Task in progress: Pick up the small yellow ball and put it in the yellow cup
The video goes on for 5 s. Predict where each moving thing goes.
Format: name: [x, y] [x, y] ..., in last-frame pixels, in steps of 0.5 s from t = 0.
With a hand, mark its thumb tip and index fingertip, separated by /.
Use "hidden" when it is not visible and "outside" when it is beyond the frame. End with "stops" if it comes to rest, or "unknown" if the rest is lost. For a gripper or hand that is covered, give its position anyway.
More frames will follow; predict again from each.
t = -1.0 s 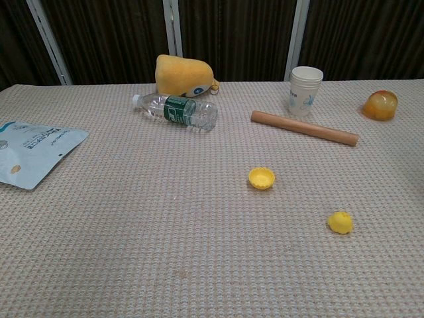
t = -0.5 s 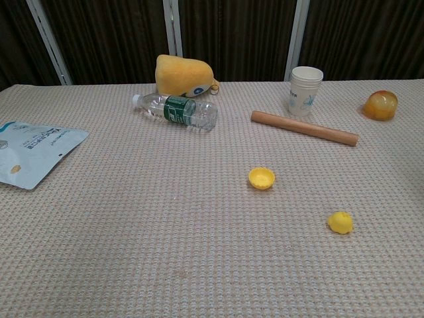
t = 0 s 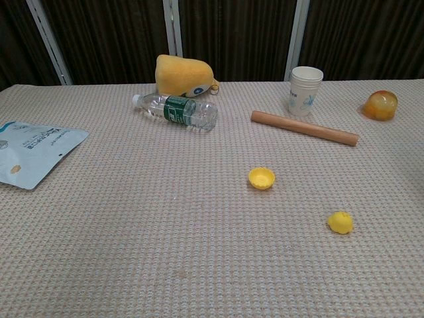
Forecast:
small yellow ball: [340, 223] [340, 223] [340, 223] [340, 223] [340, 223] [340, 219] [342, 214] [334, 196] [296, 179] [268, 177] [262, 175]
five-fingered robot hand: outside outside [370, 228]/[343, 157] [359, 236]/[336, 175] [343, 241]/[325, 193] [338, 233]/[329, 202] [340, 227]/[335, 204] [331, 209]/[327, 186] [293, 190]/[290, 168] [266, 188]/[262, 167] [259, 186]/[254, 165]

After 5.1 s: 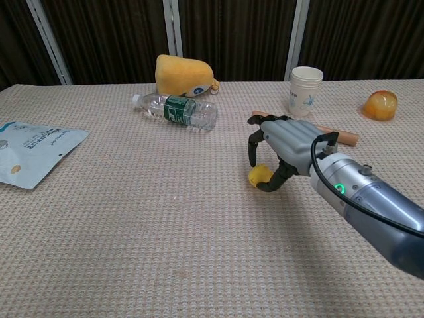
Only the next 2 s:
five-fingered robot hand: [258, 185]/[253, 165] [258, 184]/[254, 164] [256, 186]/[251, 167] [260, 187]/[250, 160] [281, 184]/[257, 137]

